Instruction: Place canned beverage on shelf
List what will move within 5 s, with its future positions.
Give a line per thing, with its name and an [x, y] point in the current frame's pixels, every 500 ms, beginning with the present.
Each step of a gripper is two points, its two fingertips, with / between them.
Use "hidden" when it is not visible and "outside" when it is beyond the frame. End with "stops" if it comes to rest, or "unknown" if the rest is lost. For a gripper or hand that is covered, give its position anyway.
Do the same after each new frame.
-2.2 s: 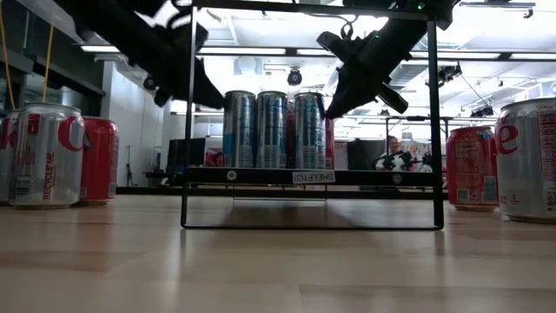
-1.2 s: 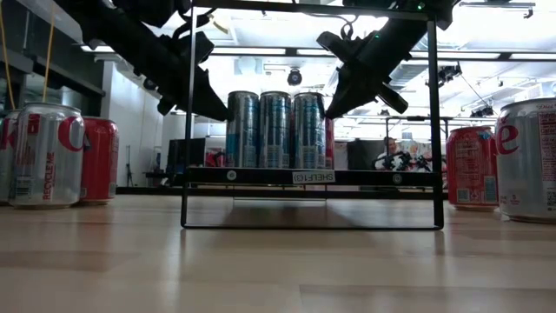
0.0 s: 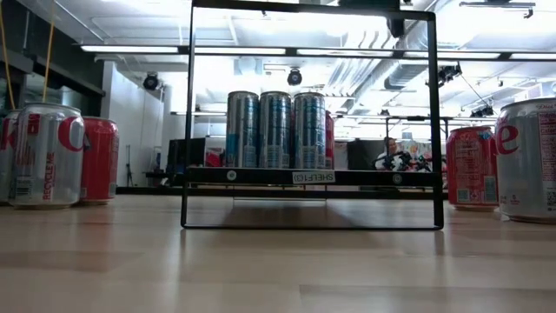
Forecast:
red soda can: [473, 169] [473, 169] [473, 169] [473, 169] [473, 169] [473, 169] [473, 169] [473, 169] [466, 162] [420, 116] [345, 48]
robot's right gripper: [339, 7]/[339, 7] outside outside outside outside/[338, 8] outside/[350, 39] [416, 87]/[449, 92] [453, 136]/[493, 133] [451, 160]/[491, 156] [408, 89]/[423, 103] [353, 25]/[338, 45]

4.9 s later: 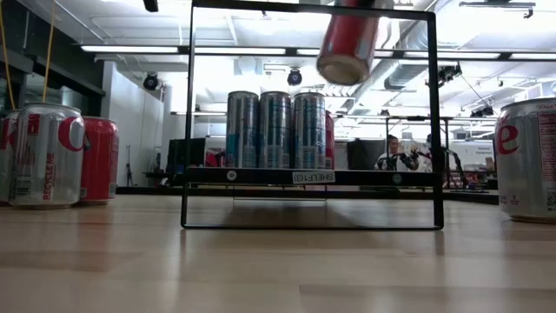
red soda can: [351, 37] [322, 96] [305, 119] [305, 123] [305, 123] [305, 123] [305, 123] [299, 123] [291, 123] [277, 125] [259, 127]
robot's right gripper: [362, 12]/[351, 38] [328, 100]/[313, 106] [311, 103]/[300, 110] [311, 98]/[299, 106] [334, 77]/[315, 89] [371, 58]/[357, 74] [371, 59]/[381, 86] [353, 104]/[353, 104] [326, 105]/[326, 105] [296, 110]/[296, 110] [283, 111]/[283, 111]

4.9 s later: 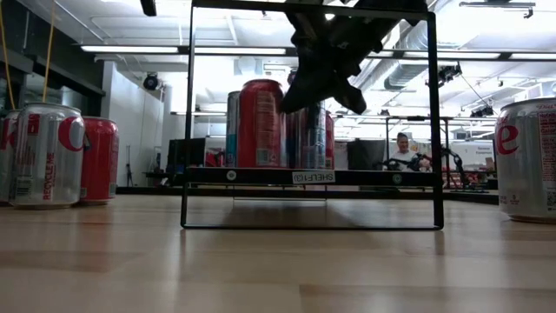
red soda can: [261, 126] [250, 129] stops
robot's left gripper: outside outside outside outside outside outside outside outside outside [195, 5]/[196, 1] [177, 41]/[184, 17]
robot's right gripper: [285, 111]/[285, 111] [277, 108]/[277, 108] [269, 112]/[269, 112] [257, 109]/[257, 109] [284, 78]/[284, 78] [351, 26]/[351, 26] outside stops

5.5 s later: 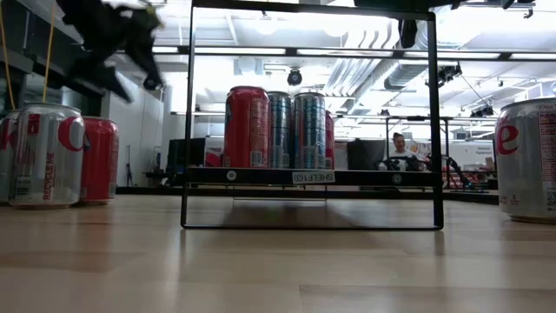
red soda can: [92, 161] [91, 161] [90, 161] [89, 161] [147, 96] [173, 26] [234, 36] [254, 68] [266, 96] [268, 110] [283, 109]
robot's left gripper: [137, 98]/[161, 83] [95, 133]/[125, 130] [73, 139]/[103, 141] [79, 143]/[98, 144] [137, 91]/[150, 85] [155, 16]/outside [231, 19]/[233, 4] [260, 53]/[249, 43] [284, 77]/[257, 75] [287, 98]/[258, 96] [301, 96]/[275, 95]
robot's right gripper: [354, 2]/[354, 2] [354, 9]/[354, 9] [354, 11]/[354, 11] [354, 12]/[354, 12] [354, 12]/[354, 12] [355, 19]/[355, 19] [356, 21]/[356, 21] [358, 31]/[358, 31] stops

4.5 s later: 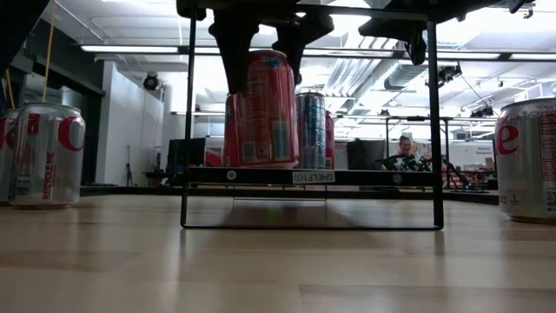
red soda can: [268, 110] [283, 109] [283, 109] [281, 110] stops
robot's left gripper: [287, 98]/[258, 96] [301, 96]/[275, 95] [302, 96]/[274, 95] [304, 100]/[266, 98] [296, 68]/[258, 64] [264, 13]/outside outside outside [225, 10]/outside [223, 4]/outside [213, 21]/[214, 19]
robot's right gripper: [358, 32]/[358, 32] [358, 32]/[358, 32] [358, 32]/[358, 32] [358, 32]/[358, 32] [359, 33]/[359, 33] [359, 34]/[359, 35] [357, 28]/[357, 28] [357, 27]/[357, 27] [357, 23]/[357, 23] outside outside

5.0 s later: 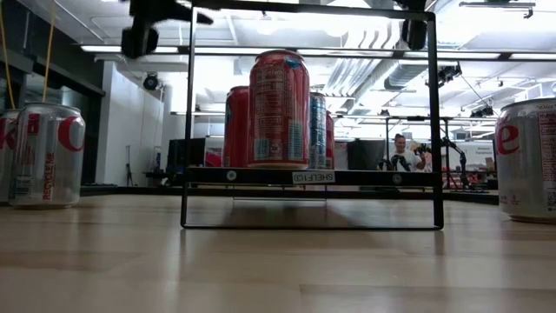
red soda can: [279, 110] [279, 110] [279, 110] [285, 113] [292, 116] [292, 116] [292, 116] [292, 116] [291, 117] [289, 122] [287, 125]
robot's left gripper: [213, 21]/[214, 19] [216, 56]/[216, 56] [246, 85]/[246, 85] [253, 91]/[253, 91] [258, 85]/[258, 85] [227, 1]/[227, 1] [219, 9]/[219, 9] stops
robot's right gripper: outside [348, 7]/[348, 7] [347, 12]/[347, 12] [347, 13]/[347, 13] [347, 11]/[347, 11] [342, 20]/[342, 20] [354, 47]/[354, 47] [321, 88]/[321, 88] [293, 97]/[293, 97] [295, 113]/[295, 113] [313, 117]/[313, 117]

